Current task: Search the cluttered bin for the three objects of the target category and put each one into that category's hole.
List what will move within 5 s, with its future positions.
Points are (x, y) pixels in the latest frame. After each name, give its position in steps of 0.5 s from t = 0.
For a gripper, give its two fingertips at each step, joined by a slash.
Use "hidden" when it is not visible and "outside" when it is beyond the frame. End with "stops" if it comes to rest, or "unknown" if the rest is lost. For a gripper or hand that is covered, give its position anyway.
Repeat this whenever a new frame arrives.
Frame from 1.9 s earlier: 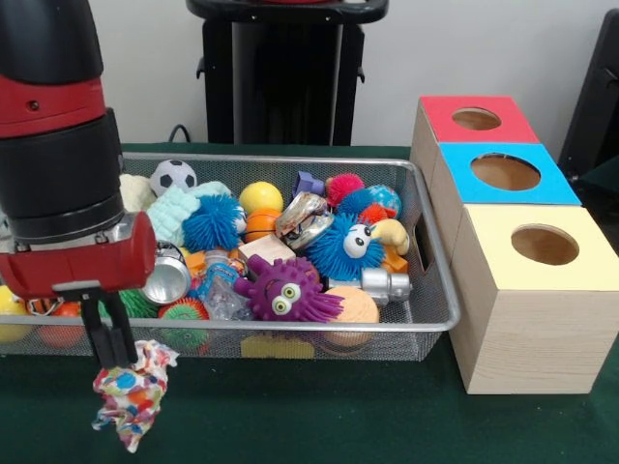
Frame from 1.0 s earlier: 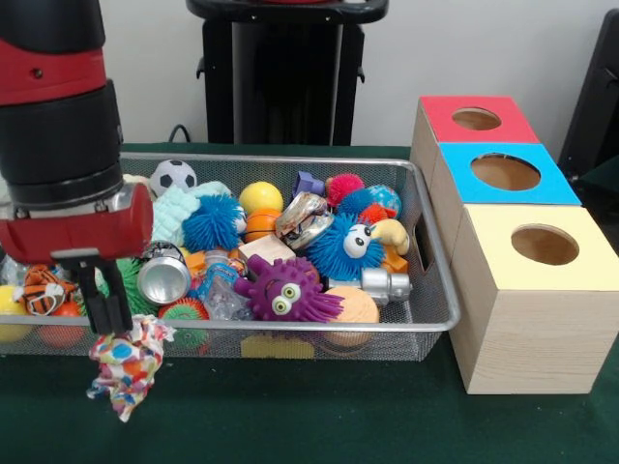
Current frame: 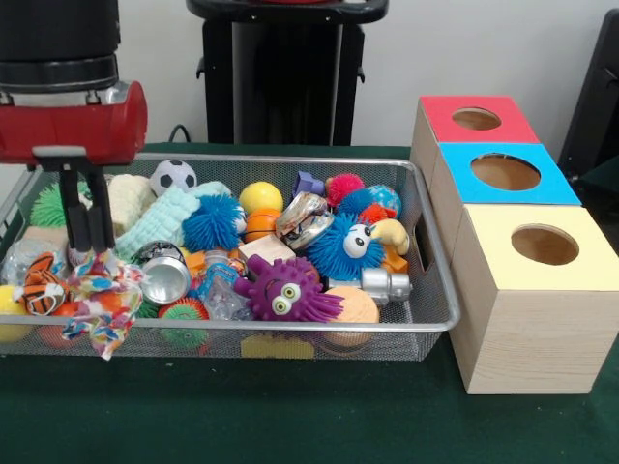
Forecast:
crumpled multicolored paper wrapper: (104, 300) (103, 275) (130, 248) (158, 229) (158, 213) (163, 181) (164, 156) (189, 134) (257, 127) (294, 121) (318, 110)
gripper: (87, 253)/(87, 253) (76, 220)/(76, 220) (101, 197)/(101, 197) (137, 181)/(137, 181) (144, 161)/(144, 161) (147, 124)/(147, 124) (146, 94)/(146, 94) (175, 69)/(175, 69) (246, 61)/(246, 61) (282, 53)/(282, 53) (303, 44)/(303, 44)

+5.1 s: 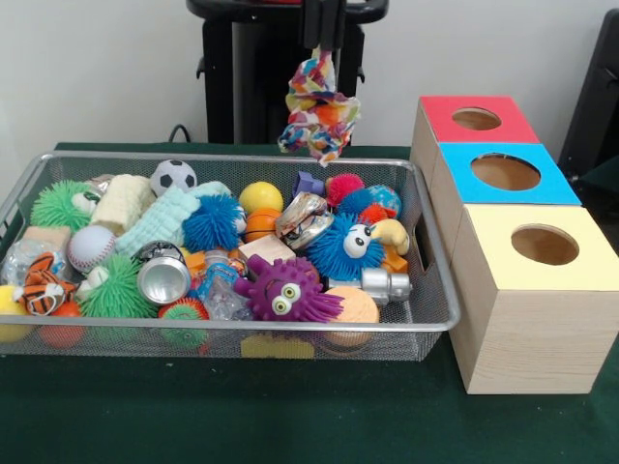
crumpled multicolored paper wrapper: (320, 108) (347, 99) (363, 92) (384, 87) (427, 98) (473, 106) (487, 103) (494, 103) (503, 110) (521, 124) (532, 148)
gripper: (313, 40)/(313, 40) (342, 30)/(342, 30) (358, 22)/(358, 22) (379, 20)/(379, 20) (429, 33)/(429, 33) (476, 40)/(476, 40) (490, 31)/(490, 31) (496, 33)/(496, 33) (503, 36)/(503, 36) (523, 51)/(523, 51) (534, 75)/(534, 75)

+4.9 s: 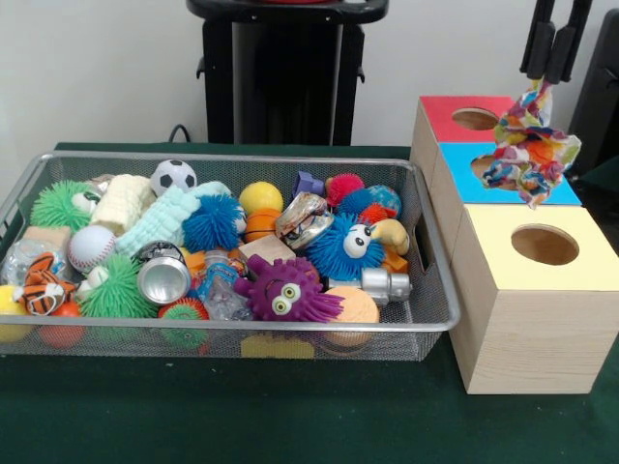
crumpled multicolored paper wrapper: (532, 146) (529, 163) (524, 176) (527, 189) (546, 195) (578, 189) (522, 199) (437, 209) (480, 204) (523, 194) (510, 180)
gripper: (533, 70)/(533, 70) (537, 90)/(537, 90) (532, 99)/(532, 99) (529, 117)/(529, 117) (552, 125)/(552, 125) (585, 121)/(585, 121) (526, 128)/(526, 128) (438, 136)/(438, 136) (490, 133)/(490, 133) (531, 122)/(531, 122) (515, 110)/(515, 110)

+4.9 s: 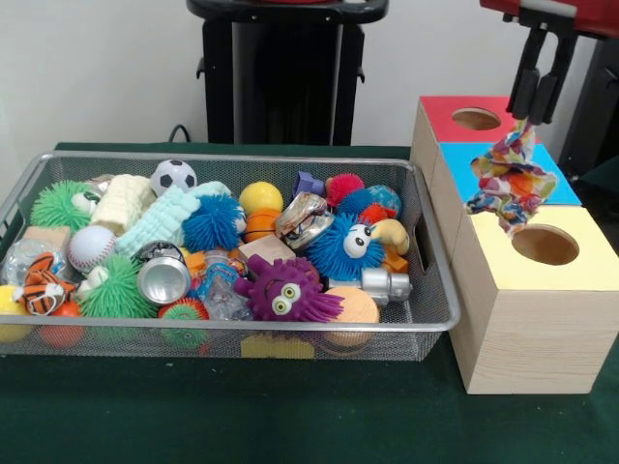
crumpled multicolored paper wrapper: (513, 181) (500, 175) (512, 177) (529, 178) (545, 179) (562, 177) (566, 184) (567, 192) (565, 205) (547, 211) (530, 214)
gripper: (519, 112)/(519, 112) (504, 107)/(504, 107) (516, 109)/(516, 109) (535, 110)/(535, 110) (549, 113)/(549, 113) (569, 112)/(569, 112) (571, 120)/(571, 120) (574, 126)/(574, 126) (571, 137)/(571, 137) (555, 147)/(555, 147) (536, 156)/(536, 156)

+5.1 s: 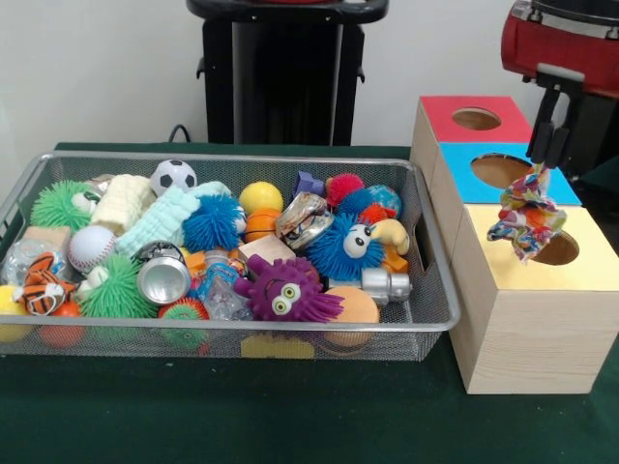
crumpled multicolored paper wrapper: (528, 215) (550, 222) (574, 230) (566, 227) (560, 218) (559, 214) (561, 214) (557, 216) (544, 217) (531, 208) (527, 204)
gripper: (536, 156)/(536, 156) (559, 164)/(559, 164) (584, 173)/(584, 173) (578, 175)/(578, 175) (562, 164)/(562, 164) (567, 153)/(567, 153) (568, 155)/(568, 155) (567, 157)/(567, 157) (558, 159)/(558, 159) (533, 161)/(533, 161) (525, 162)/(525, 162)

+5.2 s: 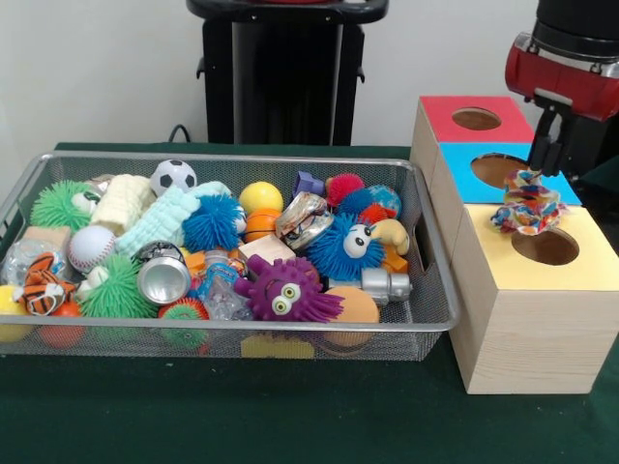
crumpled multicolored paper wrapper: (528, 204) (531, 201) (528, 205) (521, 214) (521, 214) (535, 218) (550, 222) (552, 223) (550, 226) (554, 226) (556, 226)
gripper: (535, 165)/(535, 165) (547, 175)/(547, 175) (542, 178)/(542, 178) (503, 210)/(503, 210) (479, 236)/(479, 236) (496, 239)/(496, 239) (514, 237)/(514, 237) (518, 238)/(518, 238) (516, 242)/(516, 242) (522, 252)/(522, 252) (524, 253)/(524, 253)

